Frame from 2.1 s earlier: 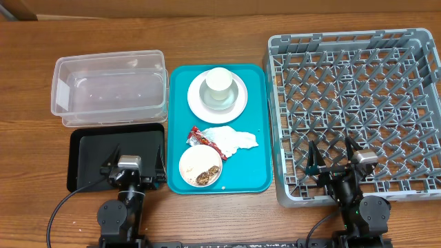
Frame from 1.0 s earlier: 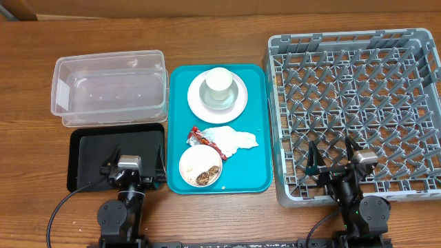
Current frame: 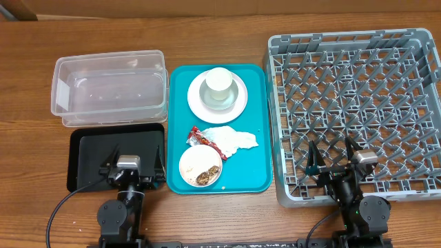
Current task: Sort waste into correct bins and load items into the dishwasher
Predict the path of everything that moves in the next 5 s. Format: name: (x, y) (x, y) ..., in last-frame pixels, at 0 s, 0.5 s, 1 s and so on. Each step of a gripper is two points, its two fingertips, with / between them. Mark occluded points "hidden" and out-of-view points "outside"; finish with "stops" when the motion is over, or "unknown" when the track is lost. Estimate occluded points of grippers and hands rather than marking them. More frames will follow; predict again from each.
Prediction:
robot's left gripper: (119, 145)/(157, 146) (117, 144)/(156, 145) (120, 166)/(161, 169) (149, 135)/(159, 133) (185, 126)/(192, 125) (185, 132)/(204, 126) (194, 136)/(212, 130) (200, 139)/(215, 136) (199, 138)/(211, 135) (195, 139)/(205, 136) (199, 139)/(199, 139)

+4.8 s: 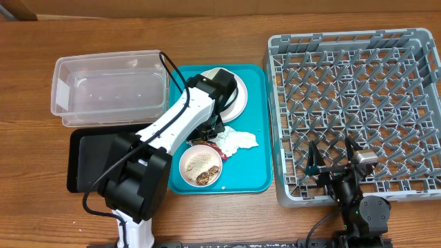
red snack wrapper: (207, 145) (206, 140) (165, 102) (122, 96) (121, 100) (124, 105) stops
robot's left gripper: (197, 139)/(201, 138) (190, 134)/(190, 134) (146, 86)/(146, 86) (92, 89)/(92, 89) (94, 100)/(102, 93) (144, 91)/(153, 87) (218, 118)/(231, 118) (222, 130)/(248, 136) (216, 133)/(245, 139) (214, 135)/(243, 141) (216, 139)/(239, 144)

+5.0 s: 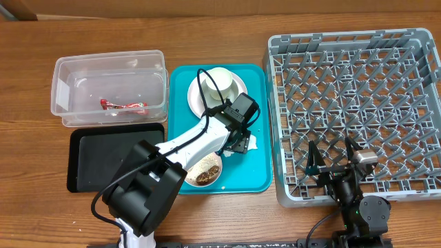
crumpled white napkin: (230, 139) (231, 134) hidden (131, 83) (116, 81) (103, 82) (106, 90) stops
robot's left gripper: (216, 139)/(239, 144) (228, 138)/(229, 139) (221, 104)/(221, 104) (152, 84)/(152, 84) (103, 81)/(104, 80) (96, 89)/(109, 82) (96, 91)/(124, 74) (191, 125)/(191, 125) (187, 160)/(198, 164) (174, 158)/(185, 160) (182, 165)/(190, 166)

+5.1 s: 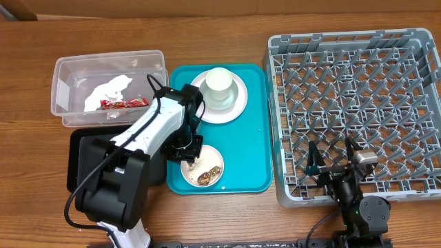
small pale pink bowl: (203, 165) (205, 164) (210, 154) (185, 147) (150, 140) (118, 135) (100, 141) (94, 142) (93, 140) (87, 139) (82, 138)
white rice: (201, 165) (203, 163) (207, 155) (182, 149) (148, 142) (116, 138) (101, 146) (106, 150) (127, 155) stops
brown food piece: (209, 176) (212, 174) (220, 156) (193, 148) (156, 139) (124, 133) (109, 140) hidden hidden hidden hidden
robot's left gripper: (182, 164)/(190, 165) (188, 155)/(193, 156) (191, 155)/(191, 155) (176, 138)/(176, 138) (135, 143)/(135, 143) (90, 147)/(90, 147) (79, 152)/(79, 152) (75, 146)/(75, 146) (89, 140)/(89, 140) (79, 140)/(79, 140) (74, 134)/(74, 134)

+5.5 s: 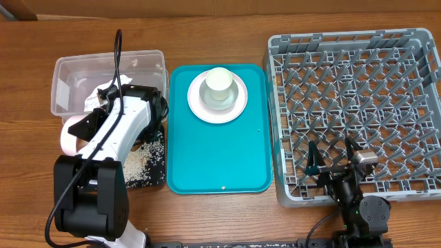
small pale pink bowl: (77, 136) (79, 133) (88, 127) (93, 124) (101, 121) (103, 118) (103, 114) (109, 110) (129, 107) (148, 104) (192, 101)
robot's left gripper: (70, 132)/(70, 132) (73, 124)/(73, 124) (83, 121)/(83, 121) (84, 119)/(84, 119) (98, 114)/(98, 114) (97, 112)/(97, 112) (95, 109)/(96, 110) (98, 107)/(98, 107) (85, 108)/(85, 108) (89, 106)/(89, 106) (177, 99)/(177, 99)

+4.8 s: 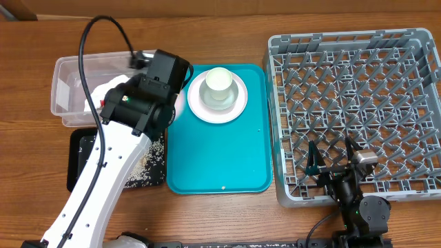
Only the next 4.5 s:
small pale pink bowl: (160, 102) (222, 111) (237, 134) (232, 142) (228, 138) (228, 133) (230, 133) (232, 135) stops
robot's left gripper: (139, 100)/(139, 100) (202, 105)/(203, 105) (215, 140)/(215, 140) (214, 148)/(214, 148) (207, 140)/(208, 140) (211, 139)/(211, 139) (210, 140)/(210, 140) (202, 136)/(202, 136) (216, 140)/(216, 140) (215, 140)/(215, 140)
robot's right gripper: (317, 138)/(348, 138) (317, 138)/(348, 138) (317, 138)/(348, 138) (317, 138)/(348, 138) (338, 132)/(368, 136) (324, 100)/(360, 116) (281, 113)/(295, 117) (269, 120)/(278, 121) (245, 128)/(255, 127) (244, 120)/(254, 119)

